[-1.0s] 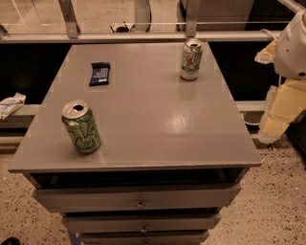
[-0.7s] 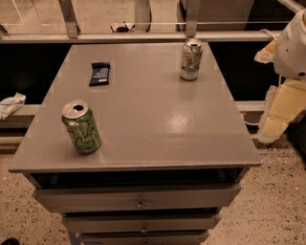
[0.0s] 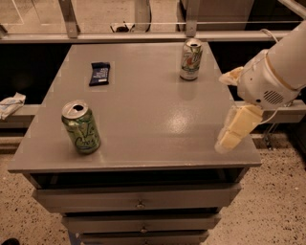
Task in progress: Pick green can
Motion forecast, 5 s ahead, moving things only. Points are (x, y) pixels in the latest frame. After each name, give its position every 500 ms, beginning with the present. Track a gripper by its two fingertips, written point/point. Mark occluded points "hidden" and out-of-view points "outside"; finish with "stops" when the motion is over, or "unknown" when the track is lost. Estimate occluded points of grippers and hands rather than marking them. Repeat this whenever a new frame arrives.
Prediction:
green soda can: (81, 127) (81, 127) (81, 127) (81, 127) (81, 127) (81, 127) (81, 127) (81, 127) (81, 127) (80, 122) (83, 117)
robot gripper with yellow fingers: (220, 149)/(220, 79) (177, 145)/(184, 85) (140, 141)/(152, 87) (134, 141)/(148, 87) (126, 143)/(141, 88) (103, 144)/(121, 92) (83, 145)/(104, 95) (76, 147)/(99, 98) (70, 149)/(94, 100) (70, 137)/(87, 107) (74, 129)/(89, 106)

